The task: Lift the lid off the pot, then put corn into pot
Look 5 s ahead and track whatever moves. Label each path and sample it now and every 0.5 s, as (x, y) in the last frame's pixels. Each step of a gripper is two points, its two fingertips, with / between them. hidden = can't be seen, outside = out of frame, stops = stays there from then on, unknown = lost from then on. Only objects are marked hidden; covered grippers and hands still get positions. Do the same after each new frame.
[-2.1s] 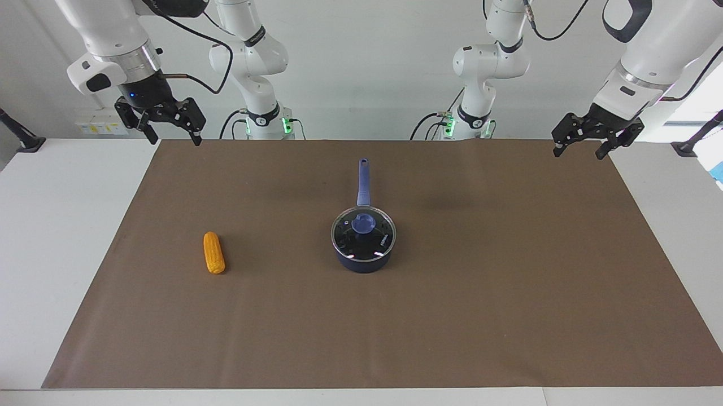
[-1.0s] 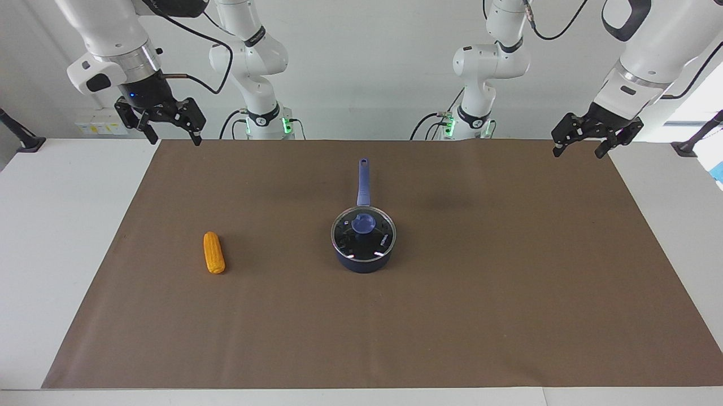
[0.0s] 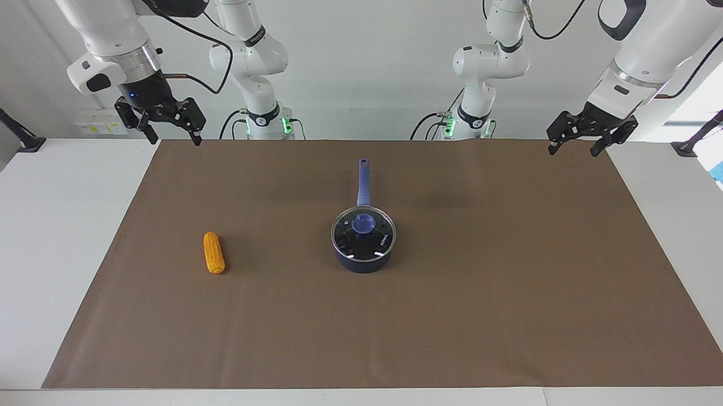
robot's left gripper: (554, 152)/(594, 153) (528, 151)/(568, 154) (481, 165)/(520, 167) (447, 183)/(485, 183) (407, 206)/(442, 203) (372, 208)/(406, 206) (360, 213)/(393, 210) (349, 229)/(382, 224) (348, 229)/(381, 225) (351, 230)/(377, 226) (353, 230)/(375, 227)
robot's right gripper: (156, 141)/(197, 143) (156, 141)/(197, 143) (156, 141)/(197, 143) (156, 141)/(197, 143) (156, 141)/(197, 143) (156, 141)/(197, 143) (153, 141)/(194, 143) (152, 141)/(192, 143) (158, 152)/(198, 153) (171, 196)/(209, 196) (185, 254)/(220, 249)

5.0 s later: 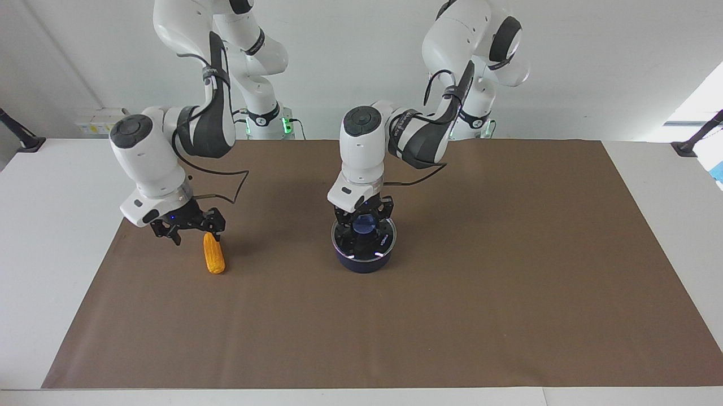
glass lid with blue knob: (364, 232) (366, 231) (377, 226) (437, 220) (480, 220) (521, 219) (547, 202) (547, 187) (551, 200) (546, 219) (535, 229)
yellow corn cob: (214, 253) (214, 253) (214, 253) (213, 253) (229, 245) (252, 235) (309, 222) (365, 225) (361, 231) stops
robot's left gripper: (353, 230)/(375, 227) (354, 226)/(377, 223) (376, 220)/(400, 215) (429, 212)/(454, 208) (485, 216)/(511, 212) (531, 210)/(558, 208) (540, 188)/(565, 186) (544, 180)/(568, 179) (548, 195)/(571, 193) (543, 214)/(564, 212) (531, 225)/(551, 224)
robot's right gripper: (184, 252)/(219, 248) (193, 266)/(226, 257) (196, 265)/(227, 255) (208, 263)/(221, 259) (217, 259)/(231, 257) (259, 239)/(274, 240) (310, 229)/(324, 230) (362, 231)/(376, 233) (356, 237)/(369, 240) stops

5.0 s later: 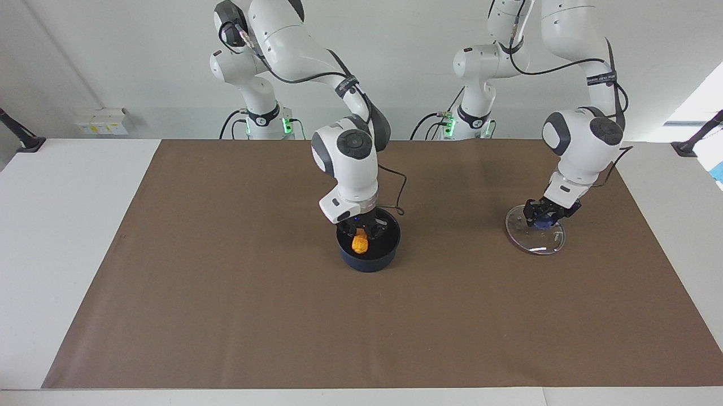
robot's left gripper: (532, 225)/(551, 224) (530, 224)/(559, 223) (545, 213)/(578, 212) (513, 210)/(548, 214) (531, 189)/(569, 192) (544, 171)/(584, 174) (549, 155)/(590, 158) (548, 153)/(588, 156) (547, 146)/(588, 149) stops
robot's right gripper: (355, 241)/(368, 243) (363, 242)/(376, 244) (353, 239)/(383, 243) (333, 237)/(366, 242) (268, 225)/(305, 230) (221, 187)/(261, 190) (177, 143)/(218, 146) (172, 143)/(213, 145) (172, 145)/(212, 147) (164, 136)/(205, 138) (156, 139)/(199, 140)

